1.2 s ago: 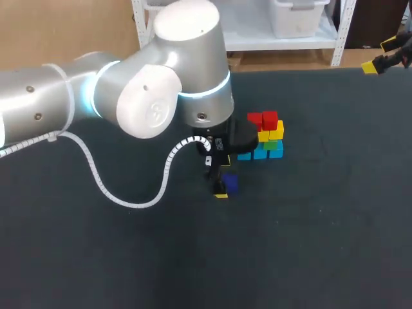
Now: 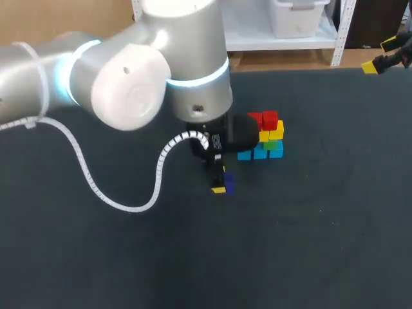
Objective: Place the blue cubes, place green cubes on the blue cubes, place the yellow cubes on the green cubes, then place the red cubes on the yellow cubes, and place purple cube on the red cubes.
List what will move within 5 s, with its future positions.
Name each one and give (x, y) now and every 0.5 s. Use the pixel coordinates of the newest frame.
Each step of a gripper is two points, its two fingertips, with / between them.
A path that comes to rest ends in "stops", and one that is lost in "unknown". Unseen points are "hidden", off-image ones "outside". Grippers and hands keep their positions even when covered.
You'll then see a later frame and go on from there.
purple cube: (225, 183) (239, 140) (264, 123) (268, 118) (266, 117) (264, 112) stops
robot's left gripper: (220, 178)/(220, 189) (236, 134)/(235, 147) (264, 115)/(262, 126) (266, 115)/(265, 125) (257, 110)/(258, 120) (258, 108)/(259, 117) (259, 107)/(260, 116) (260, 107)/(261, 116) (259, 106)/(260, 117) (259, 98)/(260, 125) (261, 90)/(262, 119)

